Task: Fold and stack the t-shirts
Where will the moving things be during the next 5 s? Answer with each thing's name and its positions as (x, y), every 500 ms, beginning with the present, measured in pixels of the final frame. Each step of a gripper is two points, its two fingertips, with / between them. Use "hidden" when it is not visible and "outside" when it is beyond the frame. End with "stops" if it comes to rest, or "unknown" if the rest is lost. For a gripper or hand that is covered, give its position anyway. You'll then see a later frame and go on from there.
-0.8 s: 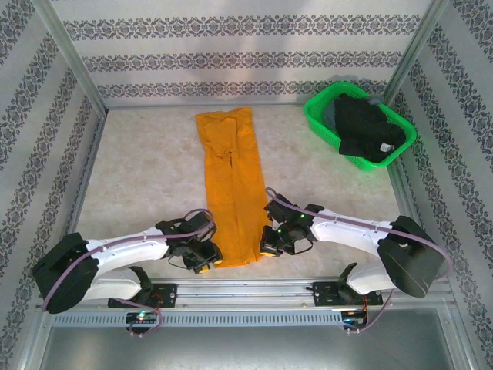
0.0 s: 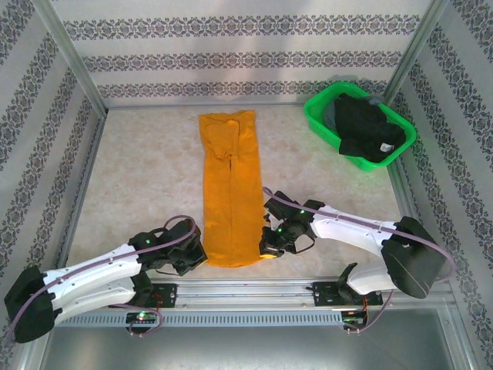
orange t-shirt: (231, 188) (230, 172) (230, 164) (231, 162) (231, 160) (231, 159) (232, 160) (234, 165) (238, 172) (240, 171) (240, 164)
robot's left gripper: (204, 260)/(205, 260) (210, 220)/(211, 220) (200, 181)/(201, 181) (206, 166)/(207, 166) (197, 172)/(205, 164) (201, 212)/(209, 200) (210, 203)/(210, 203) (204, 225)/(204, 224) (204, 212)/(204, 212) (208, 161)/(208, 161) (211, 137)/(211, 136)
robot's right gripper: (262, 256)/(263, 256) (259, 227)/(260, 227) (255, 175)/(255, 175) (254, 164)/(255, 164) (255, 148)/(265, 155) (259, 194)/(269, 203) (258, 196)/(259, 196) (257, 221)/(258, 222) (260, 219)/(261, 220) (263, 172)/(263, 172) (262, 145)/(262, 146)

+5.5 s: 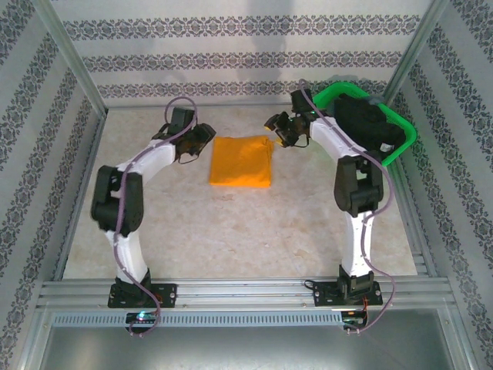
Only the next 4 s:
orange t-shirt: (241, 161) (243, 160) (207, 148) (169, 135) (149, 129) (145, 131) stops
robot's left gripper: (205, 143)/(213, 135) (236, 191)/(243, 177) (241, 173)/(242, 173) (166, 146)/(166, 145) (138, 149)/(138, 148) (128, 155)/(141, 135) (139, 191)/(166, 178) (135, 189)/(162, 186) (139, 185)/(165, 182)
robot's right gripper: (267, 129)/(276, 139) (269, 165)/(277, 176) (278, 162)/(285, 173) (278, 163)/(286, 173) (276, 164)/(284, 173) (271, 152)/(282, 164) (306, 157)/(329, 168) (328, 176)/(355, 181) (323, 177)/(349, 179)

